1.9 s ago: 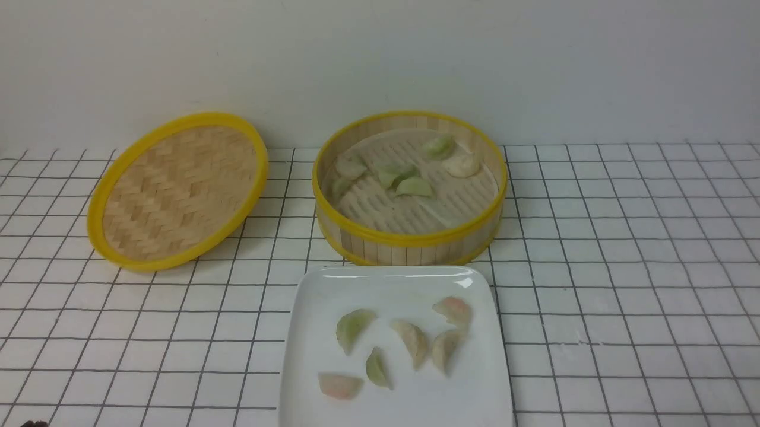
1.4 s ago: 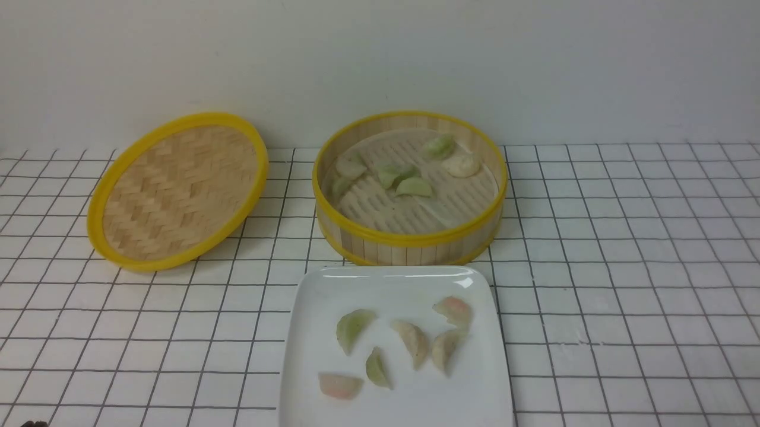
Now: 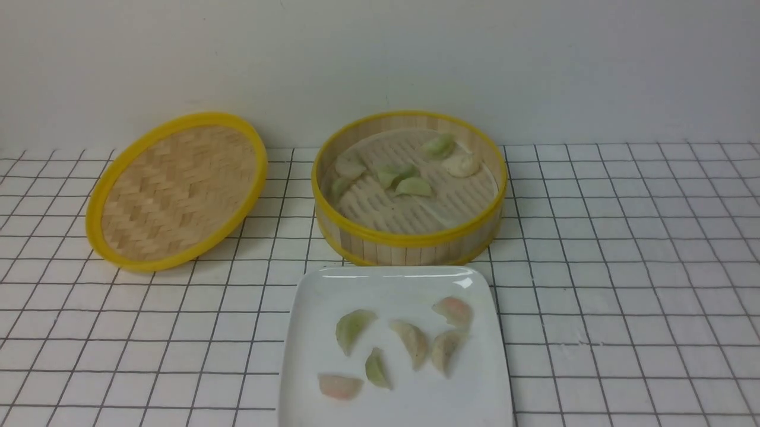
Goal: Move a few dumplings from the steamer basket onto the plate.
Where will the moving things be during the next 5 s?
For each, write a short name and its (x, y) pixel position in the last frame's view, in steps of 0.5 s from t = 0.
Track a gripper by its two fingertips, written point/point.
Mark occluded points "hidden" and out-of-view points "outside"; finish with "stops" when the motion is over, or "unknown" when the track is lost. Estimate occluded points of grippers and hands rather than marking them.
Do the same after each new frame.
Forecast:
pale green dumpling: (343, 186) (343, 186) (343, 186) (343, 186) (343, 186) (343, 186) (350, 177) (369, 174) (337, 310) (335, 328) (334, 347)
robot's left gripper: outside (121, 219)/(121, 219) (312, 145)/(312, 145) (338, 153)/(346, 157) (330, 167)/(352, 182) (334, 180)/(356, 194) (352, 188)/(362, 194) (380, 125)/(394, 128) (341, 316)/(355, 323) (323, 324)/(356, 344) (285, 219)/(285, 219)
robot's right gripper: outside (718, 192)/(718, 192) (720, 202)/(720, 202) (721, 202)/(721, 202) (721, 202)/(721, 202) (715, 198)/(715, 198) (711, 197)/(711, 197) (708, 198)/(708, 198) (706, 195)/(706, 195) (677, 87)/(677, 87) (475, 102)/(484, 100)

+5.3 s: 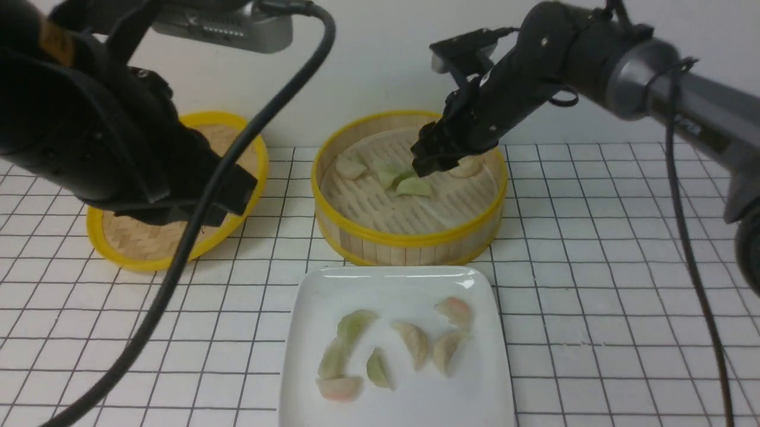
green dumpling: (413, 186) (427, 202) (441, 219) (455, 235) (443, 265) (431, 294) (424, 312) stops
robot's left gripper: (216, 211)/(216, 211) (184, 231)/(184, 231) (185, 265)/(185, 265) (196, 270)/(196, 270) (207, 273)/(207, 273) (219, 258)/(219, 258) (260, 188)/(260, 188) (256, 197)/(256, 197) (161, 226)/(161, 226) (144, 232)/(144, 232) (46, 394)/(46, 394)
robot's right gripper: (418, 168)/(441, 158) (405, 193)/(425, 183) (429, 184)/(442, 177) (466, 232)/(481, 226) (415, 298)/(446, 287) (517, 205)/(520, 204) outside outside stops

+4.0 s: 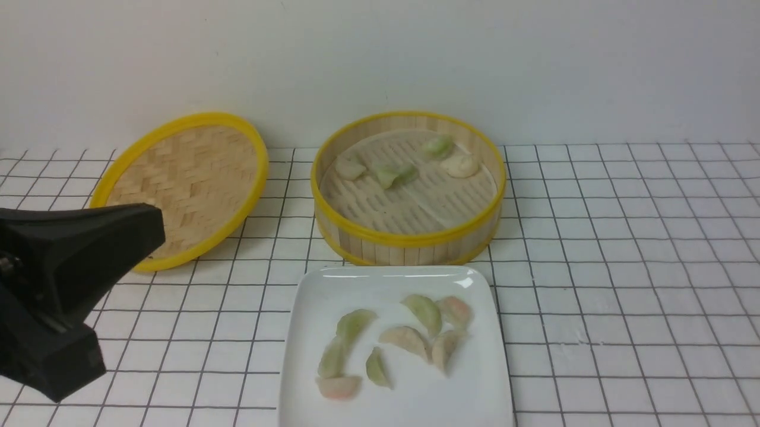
robot's left gripper: (161, 226)/(161, 226) (144, 232)/(144, 232) (46, 394)/(46, 394) outside stops

